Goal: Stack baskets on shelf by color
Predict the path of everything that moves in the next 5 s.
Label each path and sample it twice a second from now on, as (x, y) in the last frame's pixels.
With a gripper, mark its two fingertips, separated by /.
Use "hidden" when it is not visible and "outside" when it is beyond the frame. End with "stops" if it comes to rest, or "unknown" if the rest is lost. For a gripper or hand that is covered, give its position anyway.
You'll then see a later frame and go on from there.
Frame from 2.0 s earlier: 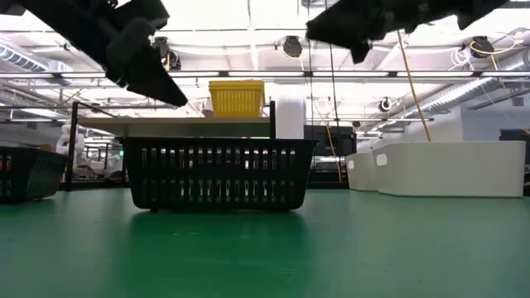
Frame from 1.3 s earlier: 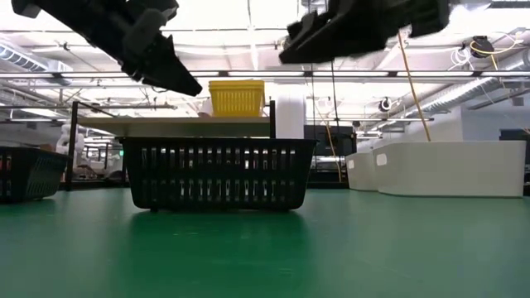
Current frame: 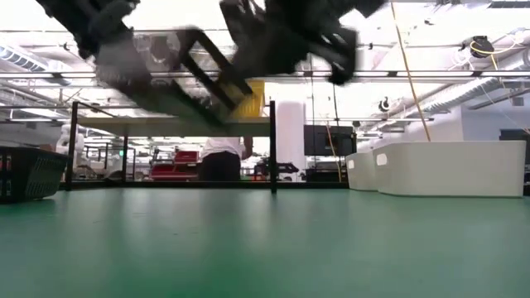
black slotted basket: (170, 83) (127, 63) (116, 54) (159, 38) (173, 21) (173, 47) (177, 76) (181, 95) (183, 104) stops
left gripper: (137, 83)/(142, 78) (99, 63)/(104, 59) (86, 53)/(90, 49) (91, 60)/(94, 58) (82, 64)/(86, 61) stops
right gripper: (223, 78)/(228, 84) (172, 59)/(176, 64) (149, 48)/(153, 52) (166, 36)/(171, 41) (167, 22)/(171, 27) (168, 41)/(172, 46) (172, 67)/(175, 72) (172, 79)/(176, 88) (166, 64)/(176, 85) (167, 84)/(190, 93) (162, 85)/(190, 103)

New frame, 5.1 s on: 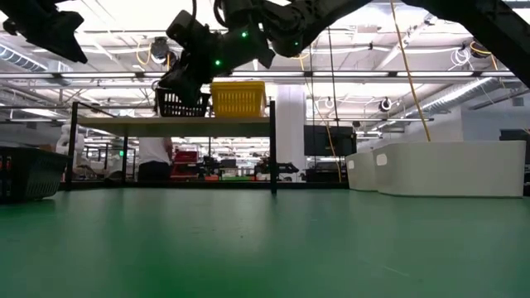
black slotted basket: (183, 104) (183, 104) (184, 102) (186, 101) (184, 106) (182, 96) (180, 83) (178, 94) (179, 103) stops
left gripper: (84, 63)/(87, 60) (137, 68)/(142, 65) (173, 83)/(178, 79) (175, 101)/(180, 97) (169, 102)/(174, 99) (165, 96)/(170, 92) (162, 87)/(166, 84) (158, 95)/(163, 93) (159, 107)/(164, 104) (160, 108)/(165, 106) (155, 73)/(160, 71)
right gripper: (161, 85)/(190, 105) (280, 35)/(294, 40) (354, 4)/(359, 2) (359, 5)/(364, 2) (359, 5)/(364, 2) (359, 5)/(364, 2) (359, 5)/(364, 2) (359, 5)/(364, 2) (359, 5)/(364, 2) (359, 5)/(364, 2) (347, 3)/(355, 9)

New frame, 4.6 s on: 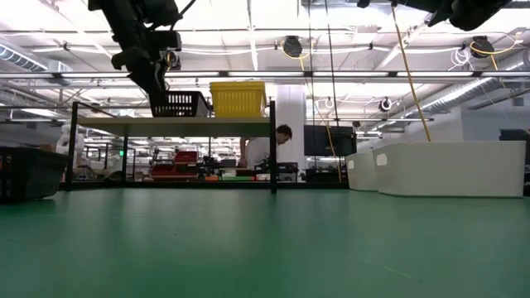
black slotted basket: hidden hidden hidden hidden hidden hidden (482, 167) (501, 113) (485, 156) (460, 155) (381, 98)
left gripper: (161, 108)/(166, 106) (154, 64)/(158, 62) (167, 47)/(171, 43) (188, 20)/(192, 14) (194, 24)/(198, 18) (197, 37)/(201, 31) (199, 45)/(203, 39) (200, 48)/(204, 42) (200, 47)/(204, 42) (200, 49)/(203, 43) (187, 52)/(190, 45)
right gripper: (359, 5)/(364, 2) (344, 2)/(353, 10) (344, 41)/(359, 46) (452, 47)/(463, 55) (452, 40)/(476, 51) (424, 29)/(466, 45) (441, 30)/(499, 46) (493, 38)/(514, 44) outside outside (484, 70)/(495, 79)

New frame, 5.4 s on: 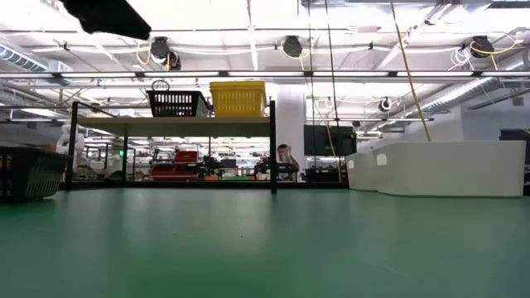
black slotted basket: hidden (185, 26) (181, 39) (174, 60) (174, 69) (183, 66) (184, 79) (183, 86) (181, 99) stops
left gripper: (147, 39)/(151, 31) (140, 41)/(144, 37) (136, 51)/(139, 48) (134, 66)/(137, 63) (133, 70)/(137, 66) (135, 71)/(138, 68) (135, 71)/(138, 68) (135, 71)/(138, 68) (135, 71)/(138, 68) (133, 76)/(136, 73) (128, 88)/(131, 84)
right gripper: outside (190, 32)/(193, 37) (184, 43)/(187, 48) (174, 62)/(177, 67) (176, 71)/(179, 76) (185, 64)/(188, 68) (186, 62)/(188, 66) (185, 59)/(188, 63) (185, 72)/(188, 75) (147, 74)/(157, 80) (75, 87)/(81, 101)

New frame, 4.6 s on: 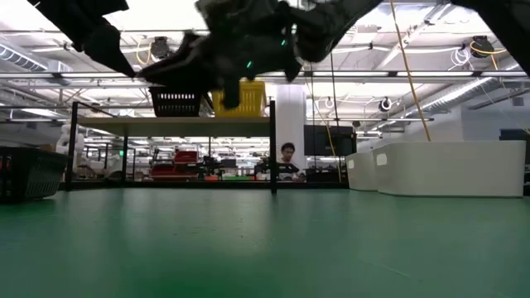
black slotted basket: (20, 174) (20, 174) (20, 174) (20, 174) (20, 174) (8, 164) (42, 156) (141, 158) (191, 164) (189, 169) (186, 174)
left gripper: (132, 78)/(136, 74) (127, 90)/(130, 87) (123, 103)/(127, 100) (121, 109)/(124, 106) (122, 111)/(125, 108) (122, 111)/(125, 108) (121, 111)/(124, 108) (122, 111)/(125, 108) (125, 110)/(128, 107) (128, 110)/(131, 106) (131, 109)/(134, 105)
right gripper: (137, 74)/(149, 80) (59, 90)/(63, 107) (38, 117)/(46, 136) (12, 129)/(12, 159) (12, 127)/(11, 156) (10, 187)/(30, 184) (74, 163)/(83, 166) (185, 153)/(190, 158) (237, 159)/(244, 163) (236, 169)/(245, 173) (235, 180)/(246, 183)

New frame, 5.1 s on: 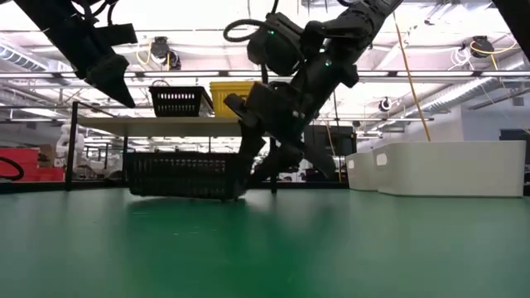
black slotted basket: (185, 175) (210, 156) (225, 146) (225, 152) (210, 164) (175, 90) (169, 22) (186, 60) (185, 80) (184, 89) (183, 95)
left gripper: (132, 108)/(135, 105) (175, 89)/(180, 83) (203, 92)/(208, 86) (206, 130)/(213, 126) (190, 149)/(196, 145) (147, 65)/(153, 62) outside (167, 48)/(172, 46) (169, 67)/(174, 64) (160, 56)/(165, 52) (149, 39)/(154, 32)
right gripper: (235, 182)/(246, 185) (237, 156)/(244, 161) (239, 142)/(245, 147) (241, 147)/(247, 151) (227, 128)/(232, 134) (270, 86)/(274, 91) (305, 88)/(307, 92) (305, 86)/(308, 90) (307, 92)/(309, 96) stops

